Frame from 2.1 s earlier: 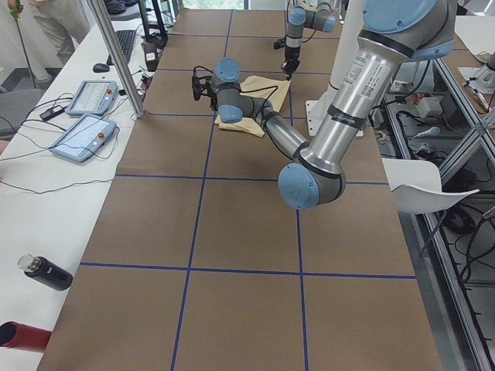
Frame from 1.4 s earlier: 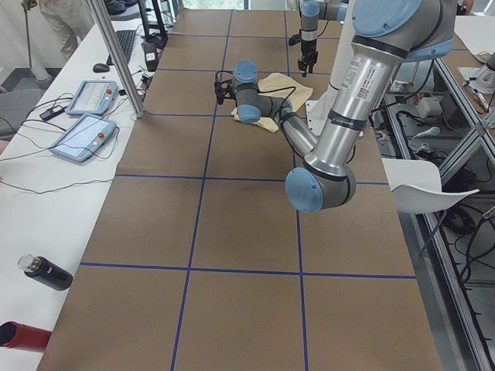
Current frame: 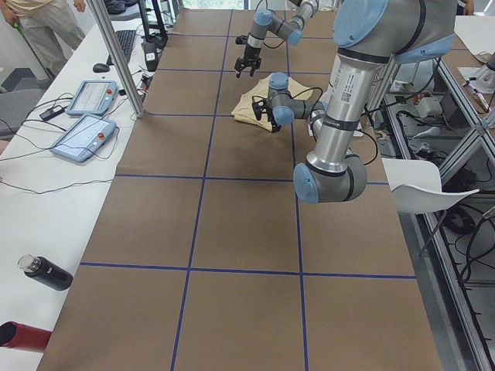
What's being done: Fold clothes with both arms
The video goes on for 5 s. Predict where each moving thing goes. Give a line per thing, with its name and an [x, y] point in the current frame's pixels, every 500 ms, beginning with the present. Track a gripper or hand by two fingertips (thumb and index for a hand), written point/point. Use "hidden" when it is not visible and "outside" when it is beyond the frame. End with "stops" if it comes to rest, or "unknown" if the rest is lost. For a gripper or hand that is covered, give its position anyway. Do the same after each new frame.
yellow shirt: [271, 101] [271, 101] [271, 101] [271, 101] [271, 101] [260, 107] [247, 114] stops
reacher stick with green handle: [34, 55] [30, 57] [30, 59] [33, 59] [43, 55] [42, 49] [40, 42] hidden hidden hidden hidden
hand on the left: [18, 22]/[15, 27] [13, 24]/[10, 29] [15, 26]/[11, 32] [19, 29]/[16, 34] [30, 27]/[26, 32] [26, 20]/[23, 25] [20, 14]/[18, 18] outside outside outside outside
hand on the right: [77, 8]/[80, 12] [70, 11]/[74, 16] [67, 11]/[72, 16] [67, 9]/[72, 15] [75, 3]/[79, 7] [75, 3]/[79, 8] [75, 5]/[79, 9] [56, 9]/[60, 13] [37, 13]/[41, 18] stops
robot's left gripper: [273, 132]/[270, 122] [273, 133]/[270, 124] [273, 134]/[270, 127] [273, 132]/[271, 127] [270, 128]/[270, 128] [245, 125]/[245, 125] [207, 129]/[207, 128] [193, 133]/[192, 121] stops
robot's right gripper: [238, 78]/[251, 77] [237, 79]/[250, 77] [237, 79]/[250, 77] [237, 79]/[250, 77] [236, 80]/[249, 78] [236, 80]/[249, 78] [237, 81]/[250, 79] [250, 90]/[262, 88] [267, 99]/[279, 98] stops

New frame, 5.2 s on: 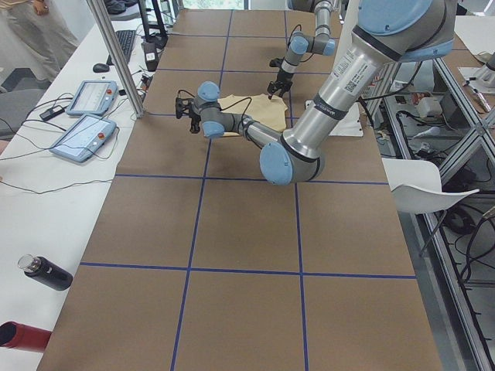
reacher stick with green handle: hidden hidden hidden hidden [16, 32] [38, 55] [47, 71] [55, 90] [59, 122] [64, 132] [66, 137]
hand on the left: outside outside outside outside [18, 5]/[14, 9] [25, 16]/[20, 23] [36, 26]/[30, 33] [45, 37]/[40, 44] [50, 61]/[43, 68] [56, 72]/[51, 80] outside
hand on the right: [36, 10]/[39, 15] [51, 8]/[54, 13] [66, 7]/[69, 11] [74, 6]/[77, 11] [76, 10]/[79, 15] [73, 15]/[77, 21] [78, 15]/[82, 20] [81, 17]/[86, 21] [74, 26]/[78, 32] [70, 28]/[74, 33] [69, 29]/[74, 34]
robot's left gripper: [192, 131]/[191, 118] [192, 131]/[191, 118] [203, 127]/[202, 113] [245, 119]/[241, 106] [278, 125]/[272, 114] [288, 130]/[281, 119] [291, 130]/[284, 121] [289, 129]/[285, 122] [288, 128]/[286, 125] [288, 120]/[288, 119] [283, 100]/[283, 100]
robot's right gripper: [270, 99]/[279, 98] [274, 100]/[275, 100] [274, 97]/[275, 97] [276, 96]/[277, 96] [277, 96]/[278, 96] [277, 96]/[278, 96] [277, 96]/[278, 96] [277, 96]/[278, 96] [277, 95]/[278, 95] [278, 93]/[278, 93] [271, 81]/[272, 81]

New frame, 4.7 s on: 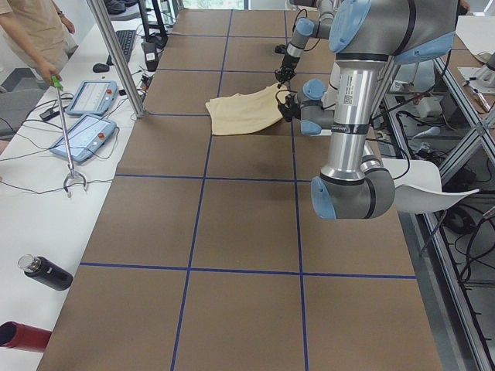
yellow shirt: [247, 111] [242, 112] [237, 113] [232, 113] [229, 114] stops
robot's left gripper: [290, 111]/[289, 110] [271, 101]/[271, 100] [236, 113]/[236, 113] [220, 122]/[220, 122] [210, 132]/[209, 128] [205, 137]/[201, 125] [204, 143]/[205, 131] [196, 168]/[202, 156] [188, 207]/[199, 194] [183, 233]/[198, 218] [189, 245]/[208, 225]
robot's right gripper: [279, 87]/[280, 87] [260, 80]/[261, 80] [234, 85]/[234, 85] [220, 96]/[221, 96] [202, 94]/[206, 93] [190, 86]/[203, 82] [191, 71]/[202, 66] [202, 46]/[209, 41] [225, 28]/[229, 23] [245, 22]/[246, 18] [250, 22]/[251, 17]

